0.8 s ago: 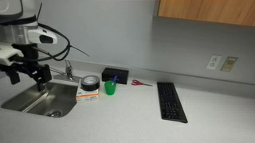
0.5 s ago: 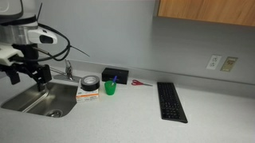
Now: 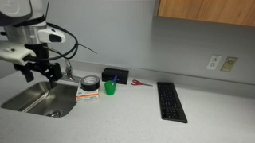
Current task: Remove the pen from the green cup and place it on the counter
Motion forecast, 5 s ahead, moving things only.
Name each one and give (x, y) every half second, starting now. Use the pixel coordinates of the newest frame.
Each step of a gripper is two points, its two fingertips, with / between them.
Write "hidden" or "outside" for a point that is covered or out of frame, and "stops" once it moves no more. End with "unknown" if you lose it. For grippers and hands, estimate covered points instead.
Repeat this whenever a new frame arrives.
blue-capped marker pen: (112, 84) (112, 84) (112, 84) (112, 84) (112, 84) (112, 84) (112, 84) (112, 84) (112, 84) (112, 84) (107, 81)
gripper: (53, 87)/(32, 81) (99, 75)/(84, 69) (108, 73)/(95, 67) (109, 74)/(96, 68) (119, 77)/(109, 71) (121, 78)/(111, 73) (120, 78)/(111, 73) (118, 79)/(109, 74) (118, 81)/(111, 77) (116, 80)/(114, 79) (114, 71)/(113, 71)

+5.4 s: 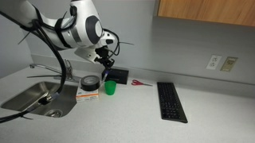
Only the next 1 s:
blue-capped marker pen: (104, 78) (108, 95) (116, 111)
gripper: (109, 71)/(108, 70) (115, 94)/(114, 93) (123, 103)/(121, 102)

